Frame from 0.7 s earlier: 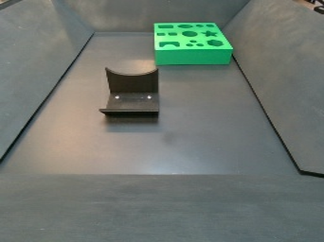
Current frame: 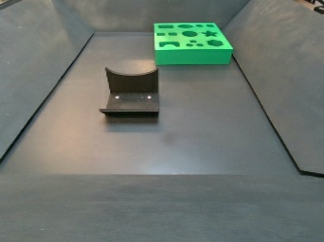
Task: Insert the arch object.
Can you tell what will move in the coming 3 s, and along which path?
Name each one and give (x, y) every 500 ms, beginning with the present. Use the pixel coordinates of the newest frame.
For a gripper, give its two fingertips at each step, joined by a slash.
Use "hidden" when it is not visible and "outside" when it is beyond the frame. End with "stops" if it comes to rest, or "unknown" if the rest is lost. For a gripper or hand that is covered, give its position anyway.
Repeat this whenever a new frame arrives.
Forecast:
green arch peg: hidden (176, 5) (175, 15) (173, 18) (169, 22) (166, 26) (171, 27)
robot gripper: outside outside (176, 11)/(174, 8) (174, 14)/(173, 12) (169, 18)/(169, 15) (167, 22)/(167, 19) (172, 23)/(172, 20)

